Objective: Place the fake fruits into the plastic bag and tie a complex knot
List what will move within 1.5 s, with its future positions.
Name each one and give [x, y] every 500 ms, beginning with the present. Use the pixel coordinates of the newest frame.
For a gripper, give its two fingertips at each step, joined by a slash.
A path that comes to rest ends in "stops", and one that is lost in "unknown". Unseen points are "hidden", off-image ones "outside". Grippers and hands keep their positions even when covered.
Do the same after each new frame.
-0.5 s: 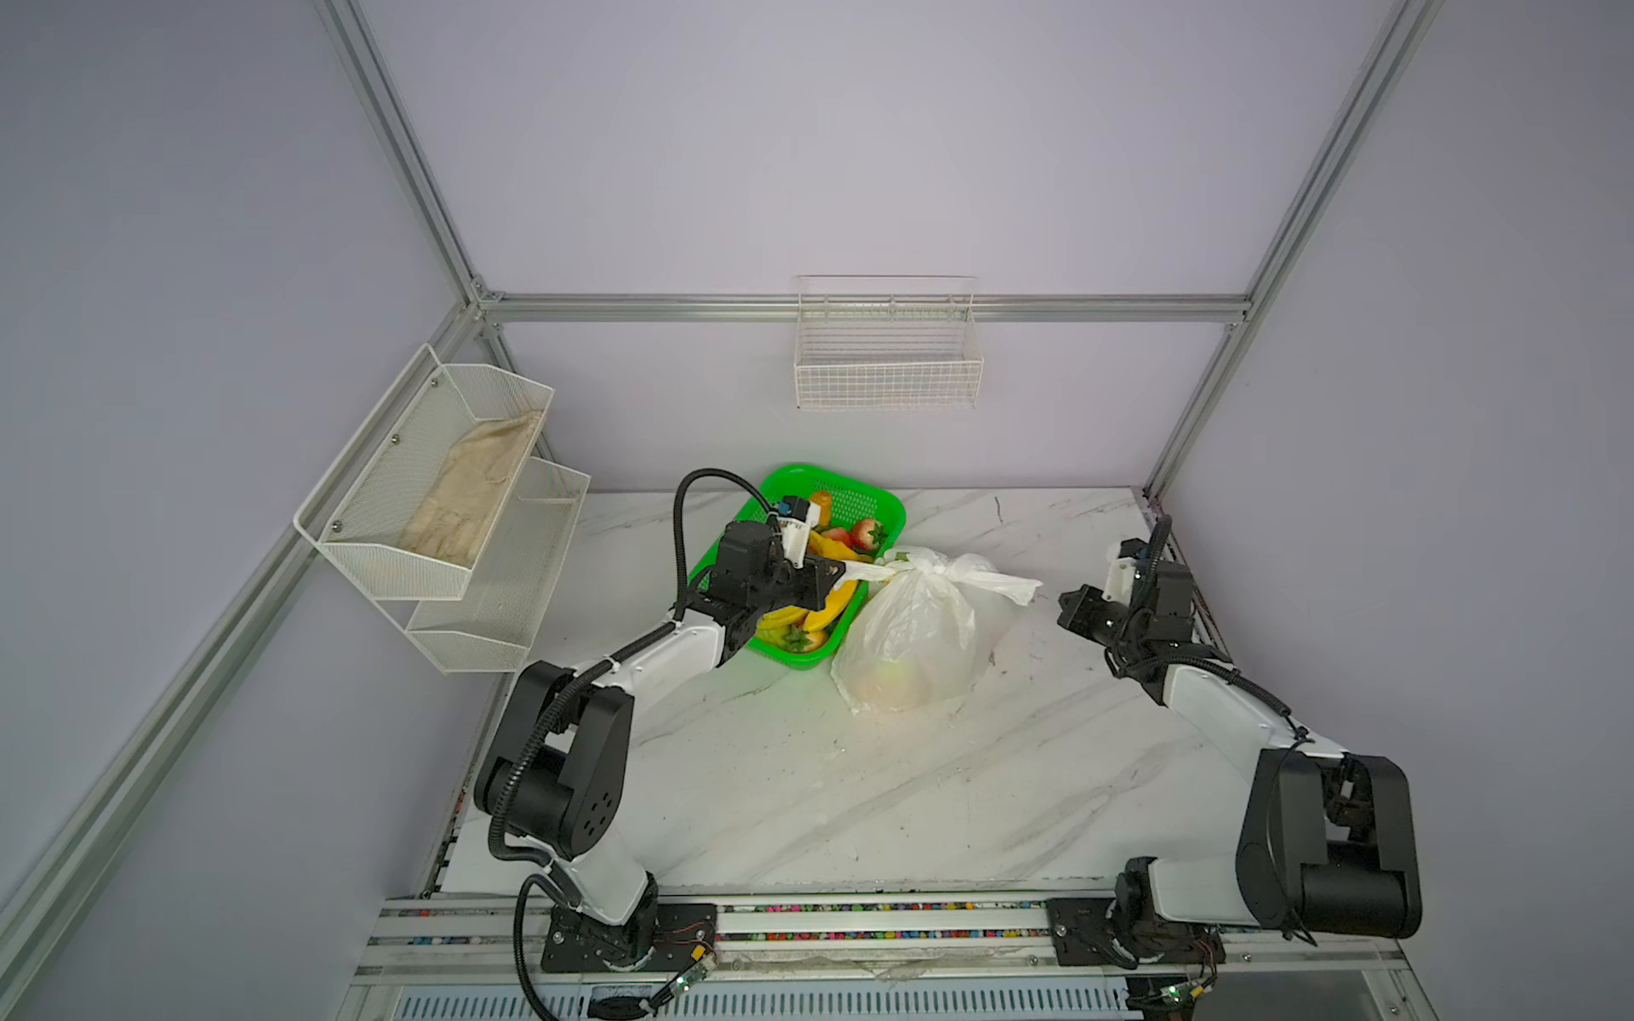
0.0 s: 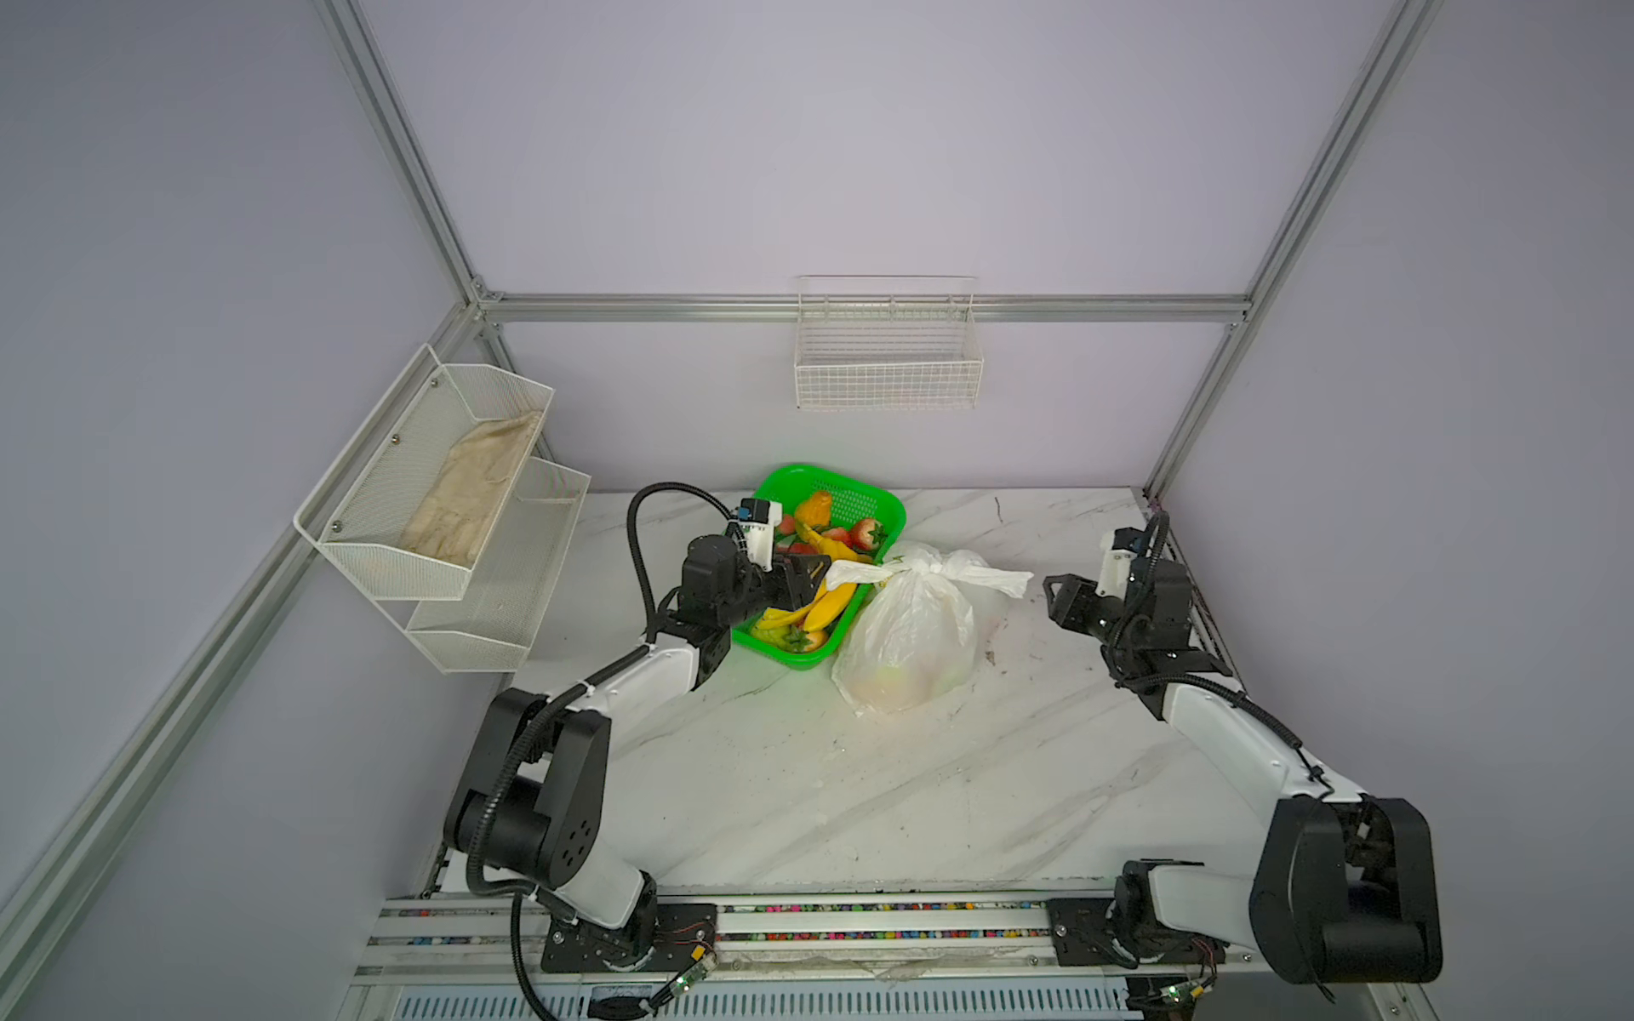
robot's left gripper: [801, 557]/[829, 560] [632, 588]/[702, 577] [614, 628]/[678, 620] [620, 624]/[683, 619]
robot's right gripper: [1049, 580]/[1077, 588] [1081, 580]/[1144, 601] [1058, 580]/[1118, 595] [1054, 588]/[1114, 601]

